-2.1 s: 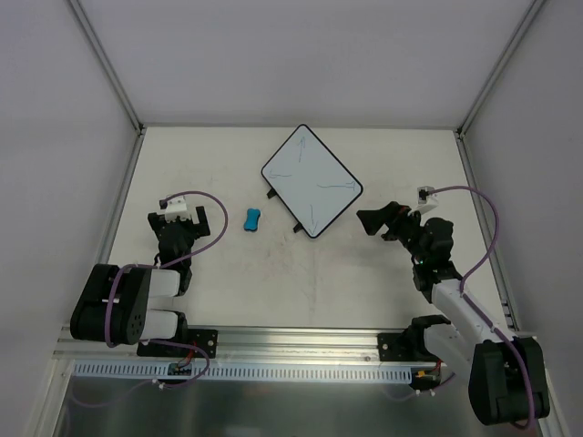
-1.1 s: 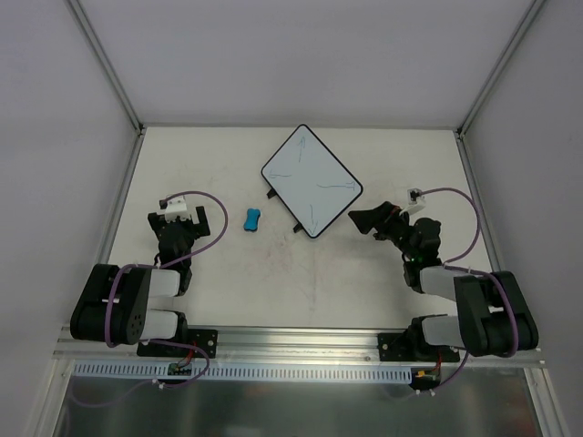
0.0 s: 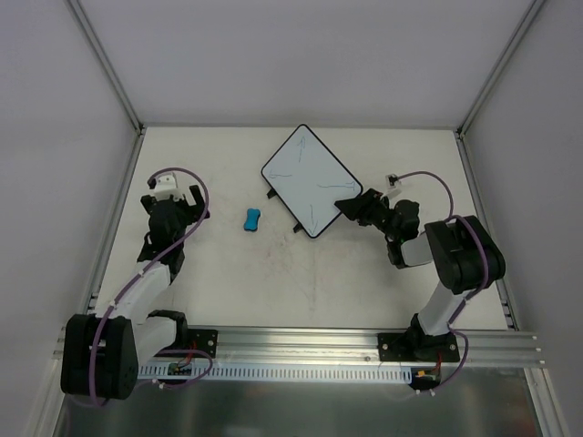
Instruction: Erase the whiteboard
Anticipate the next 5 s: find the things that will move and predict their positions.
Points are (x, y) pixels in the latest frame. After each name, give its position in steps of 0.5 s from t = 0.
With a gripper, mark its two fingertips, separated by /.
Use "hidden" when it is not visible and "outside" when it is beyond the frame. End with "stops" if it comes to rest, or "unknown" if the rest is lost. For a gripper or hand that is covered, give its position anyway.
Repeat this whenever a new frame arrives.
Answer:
blue eraser: (252, 219) (252, 219) (252, 219) (252, 219) (252, 219) (252, 219) (251, 217) (250, 216) (258, 194) (282, 147) (288, 136)
left gripper: (145, 197)/(194, 186) (160, 188)/(202, 183) (212, 182)/(230, 207) (223, 179)/(242, 203) (239, 213)/(259, 213) (241, 216)/(258, 217) (243, 217)/(259, 219) (242, 215)/(257, 217) (250, 195)/(263, 195) (279, 140)/(280, 153) (285, 130)/(286, 142)
right gripper: (334, 203)/(350, 219) (332, 205)/(346, 218) (332, 205)/(338, 211) stops

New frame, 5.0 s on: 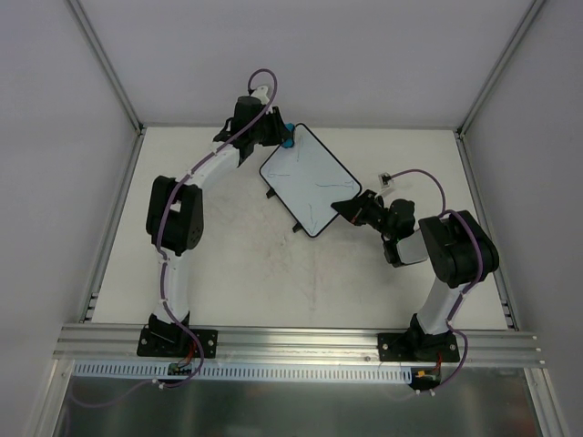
blue eraser: (288, 136) (293, 135) (295, 137) (304, 140) (302, 148) (283, 151) (292, 157) (316, 166) (328, 178) (338, 187) hidden
left gripper: (285, 130)/(285, 142) (289, 130)/(290, 141) (291, 131)/(292, 143) (302, 133)/(301, 146) (300, 142)/(300, 154) (280, 145)/(281, 156) (289, 151)/(289, 163) (314, 161)/(311, 173) (327, 172)/(322, 184) (340, 183)/(333, 194) (346, 188)/(338, 199)

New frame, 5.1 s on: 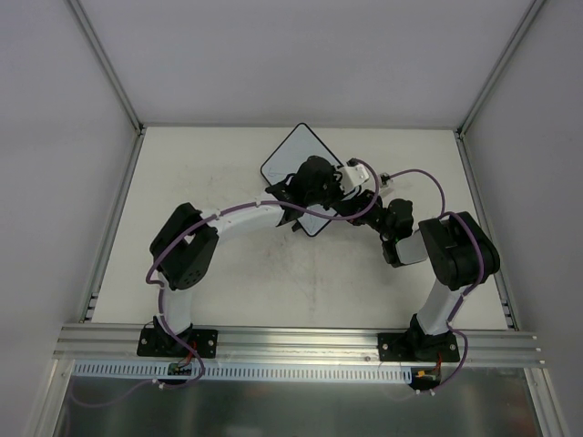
blue eraser: hidden hidden hidden (331, 180) (321, 179) (304, 176) (288, 174) (273, 171) (270, 170) (270, 169) (277, 175)
left gripper: (348, 189)/(340, 200) (348, 187)/(340, 197) (341, 180)/(334, 191) (332, 175)/(325, 186) (321, 174)/(316, 184) (303, 170)/(300, 181) (285, 167)/(285, 177) (271, 164)/(270, 174) (268, 163)/(265, 172) (268, 163)/(266, 172) (275, 168)/(272, 178)

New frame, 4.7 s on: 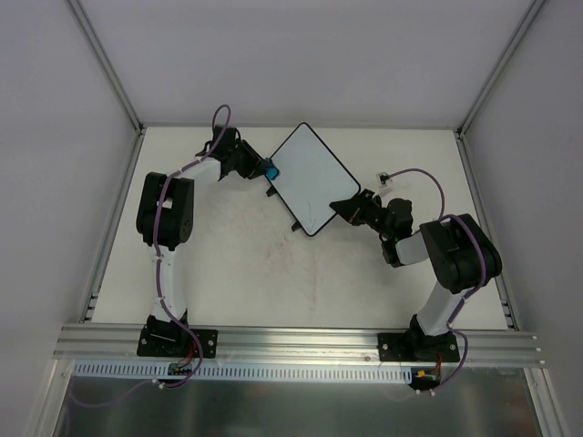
blue eraser: (271, 169) (281, 178) (285, 183) (280, 179) (275, 173) (278, 172) (291, 177) (298, 188) (303, 194) (310, 206) (311, 210)
left gripper: (269, 163)/(266, 172) (279, 172)/(276, 182) (283, 178)/(281, 188) (278, 174)/(276, 183) (273, 167)/(271, 176) (276, 167)/(273, 176) (288, 171)/(288, 182) (296, 182)/(296, 192) (301, 188)/(301, 198) (308, 201)/(306, 212) (310, 205)/(308, 216)

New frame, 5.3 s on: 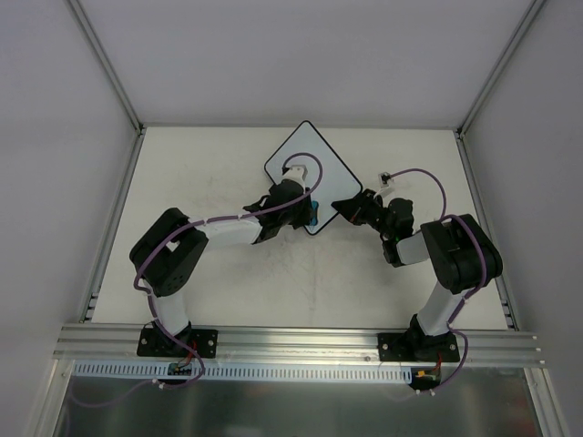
blue eraser: (312, 213) (309, 219) (303, 228) (296, 218) (294, 213) (297, 222) (297, 231) (296, 241) (302, 231) (304, 204) (314, 191)
left gripper: (311, 208)/(309, 219) (309, 216)/(306, 228) (297, 229)/(311, 229) (289, 217)/(303, 219) (288, 212)/(302, 214) (291, 221)/(304, 223) (291, 229)/(304, 231) (290, 238)/(303, 240) (295, 228)/(309, 230) (298, 202)/(312, 204) (307, 190)/(319, 193)

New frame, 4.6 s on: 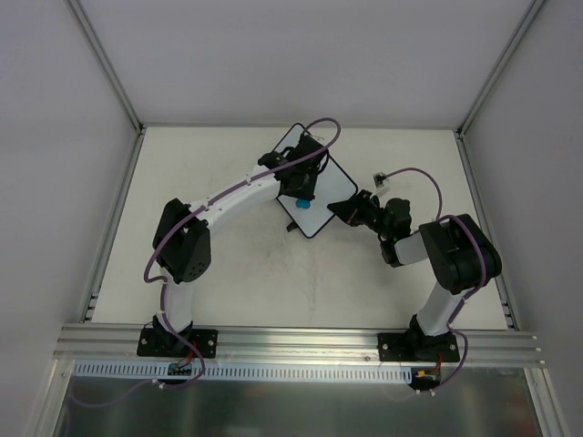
blue eraser: (304, 198) (317, 189) (329, 186) (336, 189) hidden hidden hidden hidden (242, 195) (241, 210) (241, 217)
left gripper: (298, 197)/(312, 198) (310, 188)/(321, 191) (322, 185)/(332, 188) (328, 187)/(338, 188) (330, 190)/(340, 187) (335, 196)/(345, 192) (319, 184)/(329, 181) (271, 180)/(283, 179) (235, 193)/(249, 192) (233, 206)/(247, 205) (231, 213)/(249, 211)

